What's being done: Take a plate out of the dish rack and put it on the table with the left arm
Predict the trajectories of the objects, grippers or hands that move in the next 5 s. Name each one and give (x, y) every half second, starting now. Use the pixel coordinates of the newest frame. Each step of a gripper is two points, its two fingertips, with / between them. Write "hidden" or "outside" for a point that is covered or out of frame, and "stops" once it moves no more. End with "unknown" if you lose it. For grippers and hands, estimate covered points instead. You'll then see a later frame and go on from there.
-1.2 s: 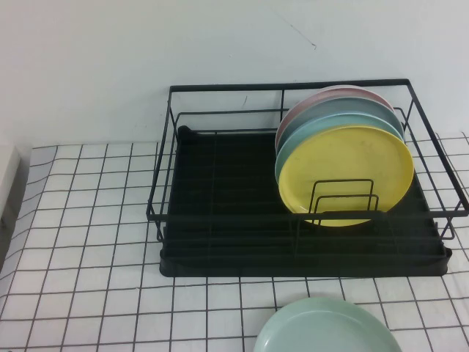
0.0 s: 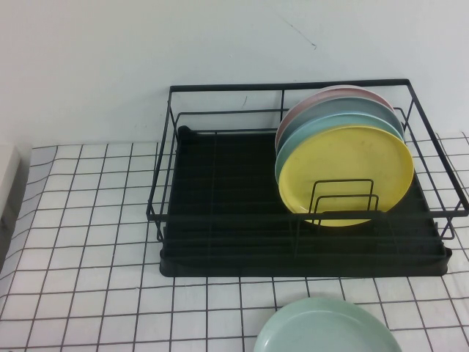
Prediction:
yellow plate: (346, 176) (346, 176) (346, 176) (346, 176) (346, 176) (346, 176) (346, 176) (346, 176) (344, 173) (352, 135) (347, 227)
robot's left gripper: outside (31, 333)/(31, 333) (64, 288)/(64, 288) (193, 178)/(193, 178) (296, 140)/(308, 153) (306, 134)/(320, 156) (307, 137)/(322, 157) (308, 144)/(321, 159) (307, 137)/(311, 141) (311, 61)/(313, 63) (278, 183)/(280, 184)

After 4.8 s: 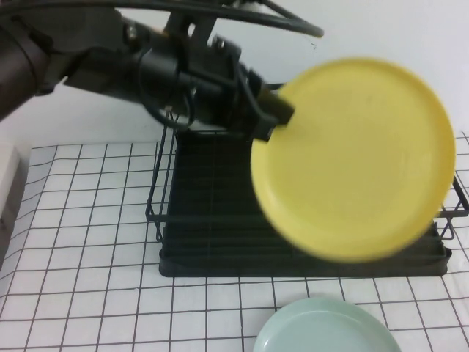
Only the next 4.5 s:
yellow plate: (353, 160) (338, 327) (336, 344) (328, 351) stops
robot's left gripper: (292, 108)/(295, 109) (289, 273)/(292, 275) (294, 300)/(297, 301) (282, 299)/(298, 308) (289, 289)/(302, 297) (280, 223)/(280, 224) (211, 277)/(211, 277) (103, 256)/(103, 256) outside outside

